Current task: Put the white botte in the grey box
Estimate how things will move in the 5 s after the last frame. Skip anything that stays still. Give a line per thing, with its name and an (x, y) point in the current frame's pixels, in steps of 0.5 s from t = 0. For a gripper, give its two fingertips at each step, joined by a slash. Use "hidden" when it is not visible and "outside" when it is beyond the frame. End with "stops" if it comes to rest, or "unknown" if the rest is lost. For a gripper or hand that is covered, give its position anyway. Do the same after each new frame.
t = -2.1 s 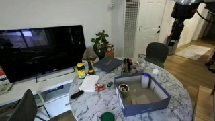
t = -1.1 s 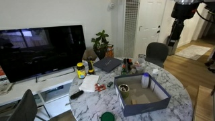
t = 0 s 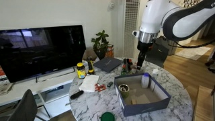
gripper: (140, 61)/(138, 69) (152, 57)/(147, 62) (164, 57)/(158, 60) (167, 57)/(160, 59) (171, 61)/(163, 63) (167, 66)/(160, 68) (161, 69)/(155, 71) (160, 71)/(155, 74) (158, 72)/(153, 75) (158, 73)/(153, 77) (156, 75)/(153, 77)

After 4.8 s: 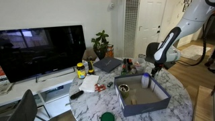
small white bottle: (155, 75) (155, 72) (156, 67) (156, 60) (159, 70) (150, 79) (144, 87) (141, 88) (137, 86) stops
gripper: (157, 74)/(153, 77) (156, 74)/(153, 77) (159, 67)/(157, 69) (156, 61)/(156, 63) (159, 73)/(161, 75) (150, 76)/(152, 80) (142, 87)/(144, 93) (139, 87)/(141, 92) (136, 85)/(138, 90) stops

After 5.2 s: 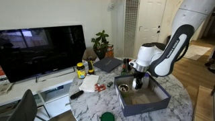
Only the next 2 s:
small white bottle: (135, 85) (135, 85) (134, 86) (133, 89) (134, 90)
gripper: (135, 84)/(136, 89) (134, 84)/(135, 89) (133, 84)/(135, 90) (131, 81)/(134, 89) (123, 76)/(127, 86)

